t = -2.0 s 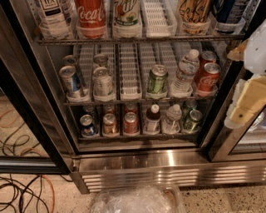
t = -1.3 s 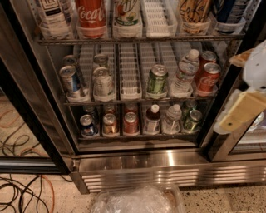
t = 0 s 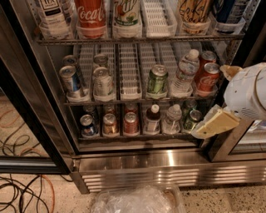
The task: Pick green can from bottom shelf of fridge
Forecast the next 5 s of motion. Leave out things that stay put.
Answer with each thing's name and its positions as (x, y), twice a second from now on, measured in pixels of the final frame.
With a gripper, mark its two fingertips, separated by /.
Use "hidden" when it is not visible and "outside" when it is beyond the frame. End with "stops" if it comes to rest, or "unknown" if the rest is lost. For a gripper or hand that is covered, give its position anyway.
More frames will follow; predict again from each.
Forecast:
robot gripper: (193, 134)/(221, 68) (186, 131)/(218, 69) (169, 127)/(212, 76) (149, 127)/(200, 89) (137, 125)/(191, 98) (131, 123)/(188, 102) (131, 120)/(188, 99) (137, 119)/(193, 103) (141, 123)/(196, 107) (143, 129)/(196, 114) (143, 133)/(194, 123)

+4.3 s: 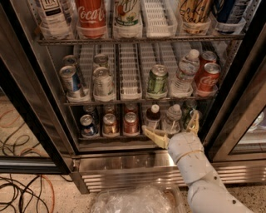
robot gripper: (143, 127)/(197, 111) (143, 131)/(195, 120) (145, 134)/(196, 126) (147, 136)/(198, 130) (150, 138)/(200, 134) (153, 142)/(203, 142) (155, 148)/(203, 149) (156, 148)/(203, 151) (160, 147)/(203, 151) (166, 145)/(203, 150) (169, 145)/(202, 150)

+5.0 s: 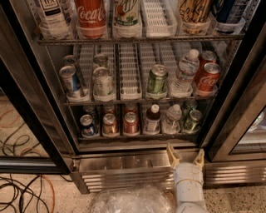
robot gripper: (169, 145)/(202, 150) (164, 144)/(207, 150) (161, 140)/(207, 148) (162, 137)/(206, 146) (165, 134)/(208, 144) (171, 133)/(202, 141) (177, 133)/(196, 137) (178, 133)/(195, 137) (177, 133)/(196, 137) (178, 130)/(198, 136) (179, 127)/(198, 133)

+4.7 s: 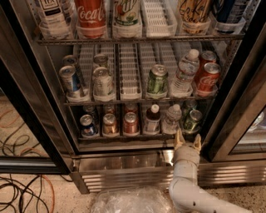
robot gripper: (179, 129)/(199, 135) (179, 126)/(198, 132) (181, 122)/(200, 129) (183, 119)/(201, 126) (182, 118)/(201, 125) (183, 116)/(202, 123) (184, 115)/(202, 123) (185, 115)/(202, 122) (185, 115)/(202, 122) (184, 115)/(202, 121) (184, 114)/(203, 119)

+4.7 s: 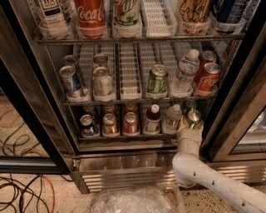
green can: (192, 119) (193, 118) (194, 116) (196, 117) (197, 120) (198, 124) (193, 130) (190, 129) (185, 131) (177, 134) (172, 137)
robot gripper: (184, 115)/(202, 120) (184, 114)/(203, 119) (185, 113)/(204, 118) (186, 114)/(206, 118) (187, 118)/(208, 121) (187, 123)/(209, 125) (182, 130)/(204, 129) (179, 131)/(201, 128) (174, 135)/(195, 127) (166, 139)/(187, 128) (160, 144)/(181, 128)

